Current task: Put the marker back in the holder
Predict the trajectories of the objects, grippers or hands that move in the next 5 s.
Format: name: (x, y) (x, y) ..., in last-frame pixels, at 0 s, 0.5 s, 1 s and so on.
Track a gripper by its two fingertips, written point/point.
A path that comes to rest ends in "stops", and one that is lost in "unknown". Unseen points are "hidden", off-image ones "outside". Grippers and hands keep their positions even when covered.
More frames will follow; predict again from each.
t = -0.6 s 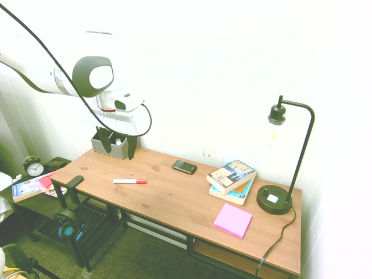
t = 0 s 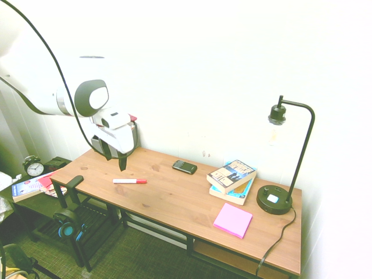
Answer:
white marker with red cap: (130, 181) (130, 181) (130, 181) (130, 177) (129, 169) (124, 151) (107, 108) (100, 107) (101, 113) (105, 121) (107, 123)
gripper: (123, 169)/(110, 158) (117, 178)/(110, 167) (119, 182)/(113, 170) (120, 180)/(116, 174) (117, 178)/(115, 175) (115, 159)/(114, 157) (92, 108)/(91, 106) (86, 110)/(85, 109) (88, 119)/(88, 117) (90, 121)/(90, 120) (92, 125)/(92, 123)

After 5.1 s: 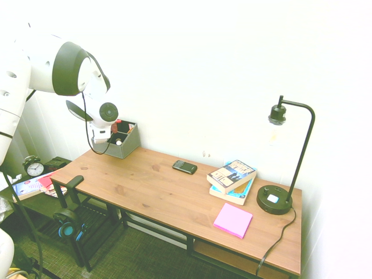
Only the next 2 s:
gripper: (93, 125)/(92, 123) (96, 125)/(95, 121) (91, 122)/(88, 113) (64, 114)/(52, 101) (86, 124)/(67, 119)

